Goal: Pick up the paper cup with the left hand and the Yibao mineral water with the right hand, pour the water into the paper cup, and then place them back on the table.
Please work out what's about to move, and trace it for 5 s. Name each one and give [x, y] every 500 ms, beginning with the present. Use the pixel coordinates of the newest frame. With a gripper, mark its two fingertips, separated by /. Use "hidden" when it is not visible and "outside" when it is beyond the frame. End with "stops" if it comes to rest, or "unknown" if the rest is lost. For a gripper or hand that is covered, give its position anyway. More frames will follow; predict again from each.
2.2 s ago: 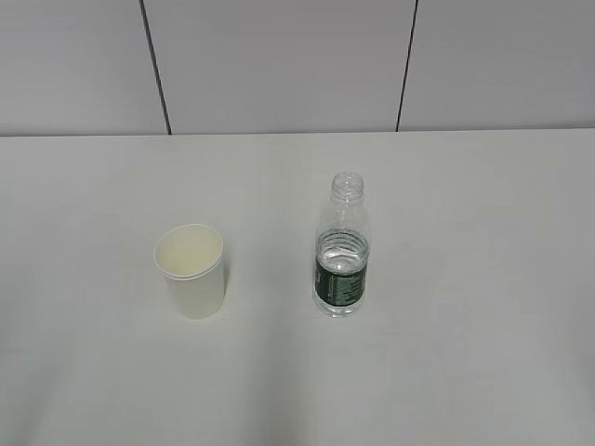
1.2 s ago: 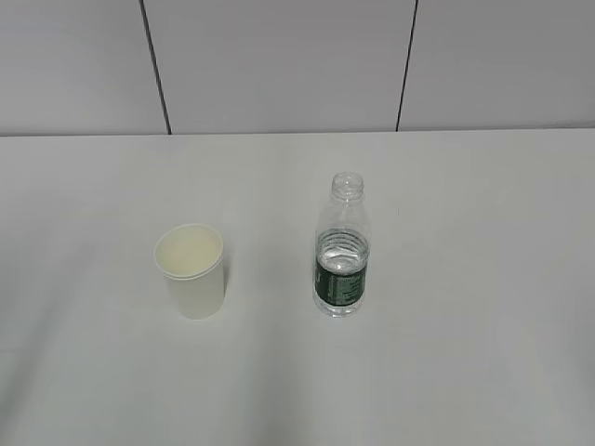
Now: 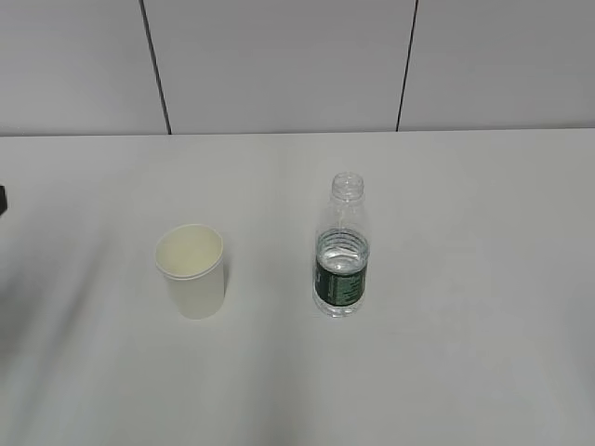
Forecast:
white paper cup: [192, 270] [192, 270] [192, 270] [192, 270] [192, 270] [192, 270] [195, 268] [196, 267] [195, 266] [200, 266] [210, 267]
robot's left gripper: outside [45, 239]/[98, 259] [107, 289]/[147, 319] [122, 323]/[153, 351] [149, 289]/[178, 317] [170, 278]/[196, 308] [181, 266]/[207, 296] [198, 268]/[224, 297] [194, 265]/[221, 292] [197, 268]/[217, 289] [217, 270]/[234, 295]

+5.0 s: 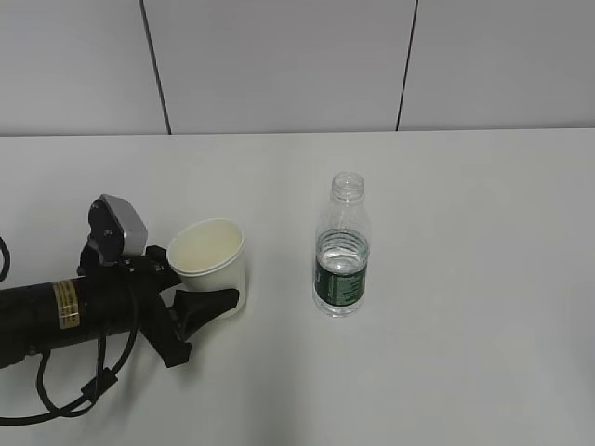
white paper cup: [210, 267] [218, 253] [220, 272] [221, 284] stops
robot's left gripper: [217, 270]/[234, 295] [230, 257]/[242, 287] [237, 281]/[243, 317] [236, 295]/[240, 334] [235, 293]/[240, 330] [234, 281]/[241, 316] stops
robot's right gripper: outside outside outside outside outside outside outside outside outside outside [470, 261]/[516, 231]

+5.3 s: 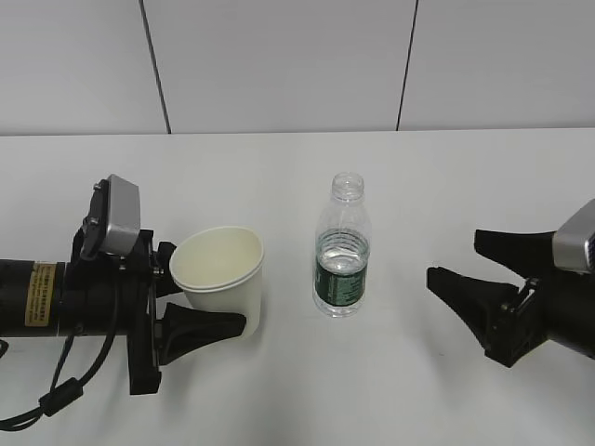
white paper cup: [218, 281] [218, 281] [218, 281] [218, 281] [218, 278] [218, 277] [218, 277] [218, 277] [221, 278] [244, 284] [251, 262]
clear water bottle with green label: [341, 249] [341, 249] [341, 249] [340, 248] [335, 241] [333, 236] [333, 234] [334, 232] [334, 231] [335, 230] [336, 220]
robot's left gripper: [233, 285]/[239, 320] [233, 285]/[239, 320] [232, 284]/[239, 320] [232, 283]/[239, 319] [232, 281]/[239, 316] [232, 280]/[239, 315] [232, 279]/[239, 314] [232, 279]/[239, 314] [234, 281]/[241, 316] [256, 288]/[262, 326] [262, 264]/[269, 301]
robot's right gripper: [434, 273]/[471, 243] [398, 272]/[427, 236] [384, 268]/[409, 235] [364, 269]/[385, 234] [334, 272]/[355, 238] [322, 266]/[346, 237] [320, 266]/[345, 238] [324, 261]/[344, 238] [326, 258]/[343, 239] [327, 257]/[343, 239] [331, 247]/[346, 227]

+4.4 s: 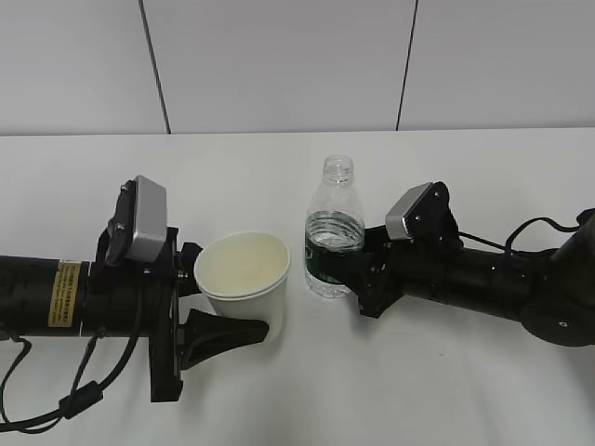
white paper cup: [244, 287] [250, 265] [269, 268] [274, 281] [273, 277] [275, 266] [276, 258] [277, 261] [279, 264] [280, 268] [283, 277]
clear water bottle with green label: [335, 231] [335, 221] [337, 206] [342, 200] [348, 205] [347, 206] [346, 207] [345, 210] stops
robot's left gripper: [256, 289]/[262, 327] [261, 266]/[268, 303] [284, 276]/[291, 316] [279, 288]/[289, 321] [282, 279]/[293, 312] [281, 267]/[293, 299] [282, 260]/[295, 291] [283, 262]/[295, 294] [286, 268]/[296, 301] [287, 266]/[298, 299] [290, 278]/[300, 311]
robot's right gripper: [327, 257]/[343, 239] [331, 248]/[347, 229] [334, 235]/[350, 213] [339, 229]/[355, 206] [350, 235]/[364, 209] [353, 232]/[365, 204] [355, 233]/[365, 203] [356, 234]/[364, 203] [358, 231]/[365, 199] stops

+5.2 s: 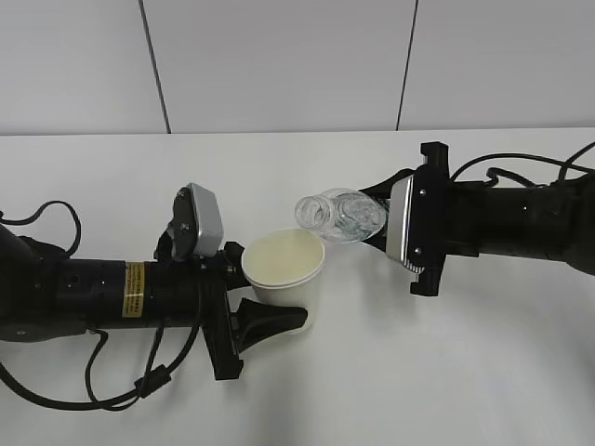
white paper cup: [284, 281] [300, 294] [299, 292] [299, 292] [301, 292] [305, 295] stops
clear water bottle with green label: [345, 216] [346, 216] [348, 217] [350, 213] [353, 206] [353, 202] [353, 196] stops
robot's left gripper: [292, 284]/[302, 317] [305, 296]/[314, 331] [302, 292]/[313, 326] [302, 292]/[312, 325] [304, 293]/[315, 326] [306, 294]/[317, 328] stops
robot's right gripper: [362, 228]/[365, 194] [363, 226]/[365, 192] [365, 224]/[365, 190] [370, 215]/[368, 183] [370, 206]/[367, 174] [367, 198]/[363, 167] [367, 190]/[362, 160] [369, 187]/[364, 157] stops

